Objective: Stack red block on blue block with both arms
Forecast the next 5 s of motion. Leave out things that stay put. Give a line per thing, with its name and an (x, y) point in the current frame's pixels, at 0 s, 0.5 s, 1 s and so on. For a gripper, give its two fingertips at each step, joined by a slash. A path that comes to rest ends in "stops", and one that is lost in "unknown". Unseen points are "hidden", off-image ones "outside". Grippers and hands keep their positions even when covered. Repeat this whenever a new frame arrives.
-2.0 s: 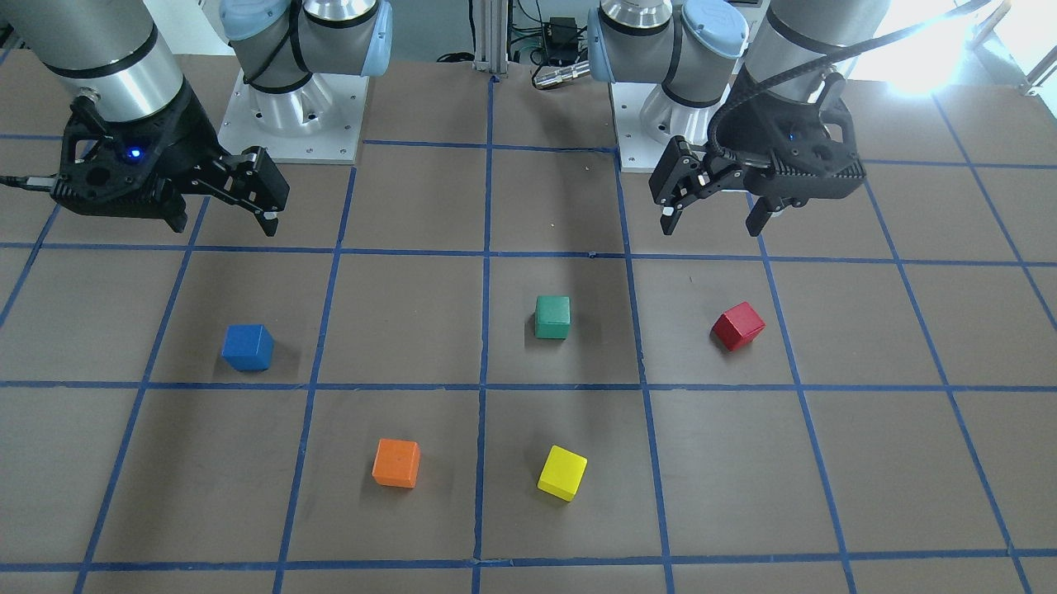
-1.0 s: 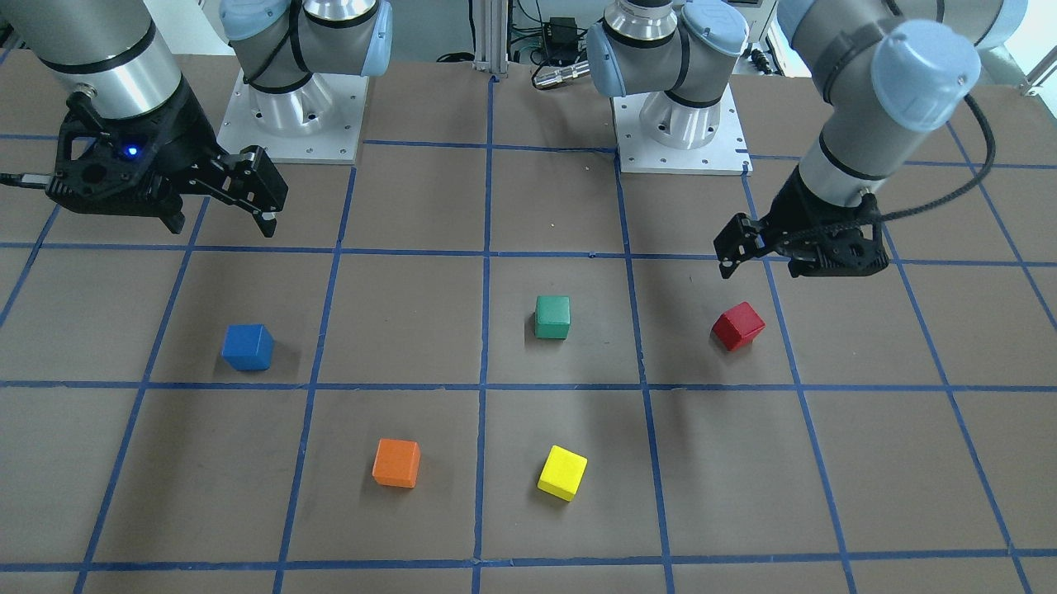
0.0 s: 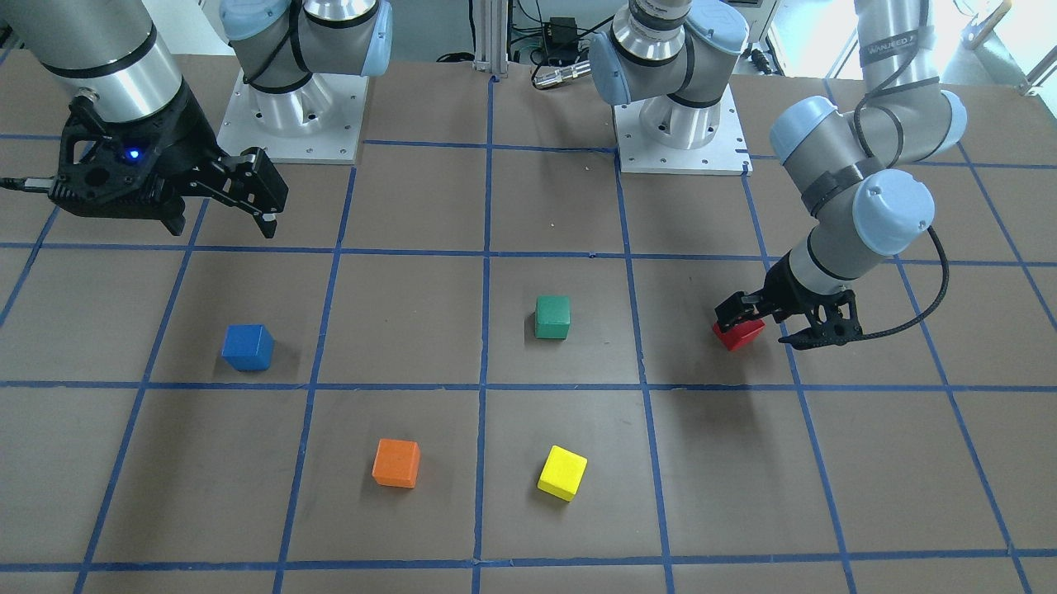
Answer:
red block: (738, 327) (738, 327) (748, 335) (665, 342) (562, 349) (460, 355) (443, 358) stops
robot's left gripper: (771, 319)/(721, 327) (756, 323)/(713, 334) (758, 331)/(729, 339) (731, 356)/(693, 359) (553, 351)/(513, 351) (473, 358)/(437, 357) (465, 356)/(423, 354) (522, 353)/(458, 355) (676, 332)/(607, 338) (781, 277)/(706, 282) (800, 256)/(725, 260)
robot's right gripper: (270, 231)/(186, 229) (269, 231)/(185, 229) (269, 231)/(185, 229) (267, 231)/(182, 228) (265, 231)/(181, 228) (264, 231)/(179, 228) (262, 232)/(177, 229) (265, 231)/(181, 228) (357, 251)/(280, 246) (464, 320)/(403, 312) (478, 354)/(422, 345)

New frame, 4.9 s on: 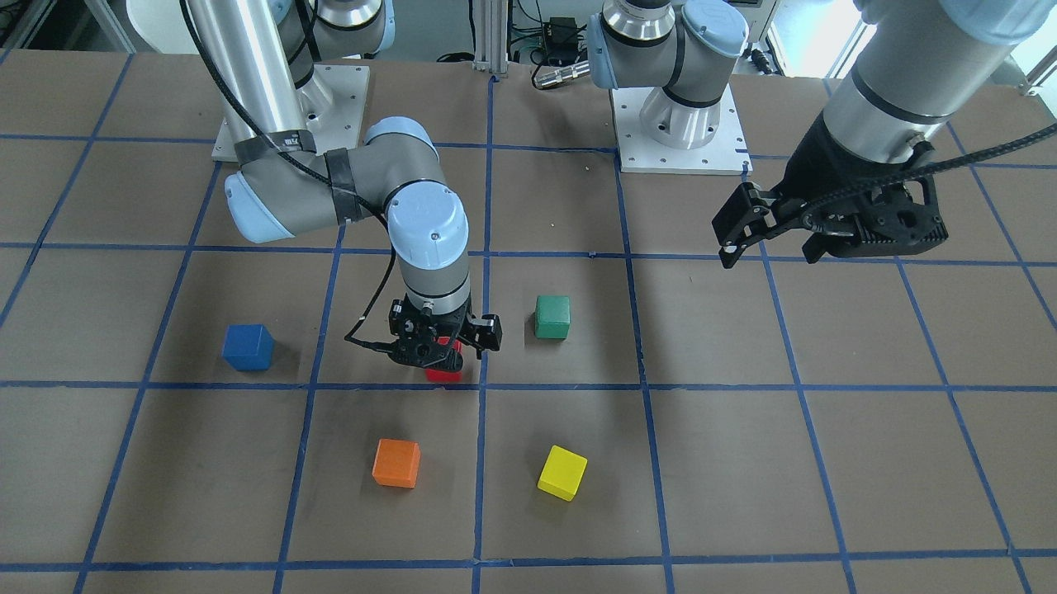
red block: (443, 360) (430, 357) (417, 355) (354, 348) (281, 340) (236, 334) stops
robot's left gripper: (802, 259)/(726, 263) (789, 252)/(716, 256) stops
robot's right gripper: (477, 349)/(420, 340) (477, 360)/(424, 353) (450, 359)/(415, 356) (325, 325)/(286, 322) (266, 320)/(227, 320) (250, 337)/(212, 337) (255, 328)/(217, 328) stops

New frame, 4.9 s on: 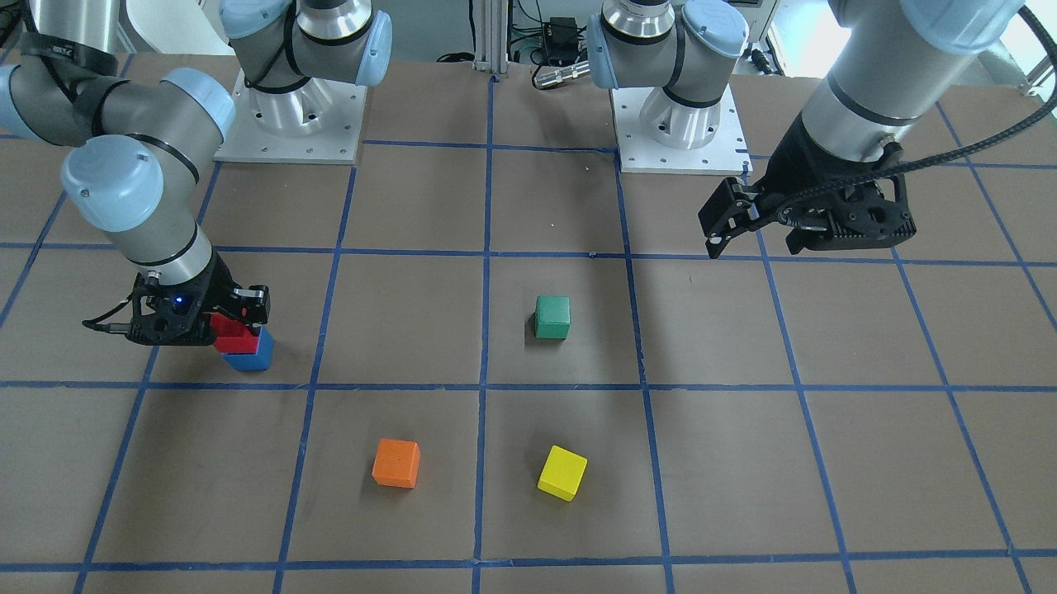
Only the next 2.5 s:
robot's left gripper: (785, 249)/(713, 252) (785, 249)/(712, 253) (785, 249)/(712, 253) (784, 250)/(711, 253) (780, 249)/(706, 251) (747, 238)/(669, 237)
robot's right gripper: (256, 330)/(219, 330) (258, 331)/(220, 330) (264, 330)/(204, 329) (243, 310)/(168, 310) (276, 245)/(191, 245) (279, 239)/(192, 238)

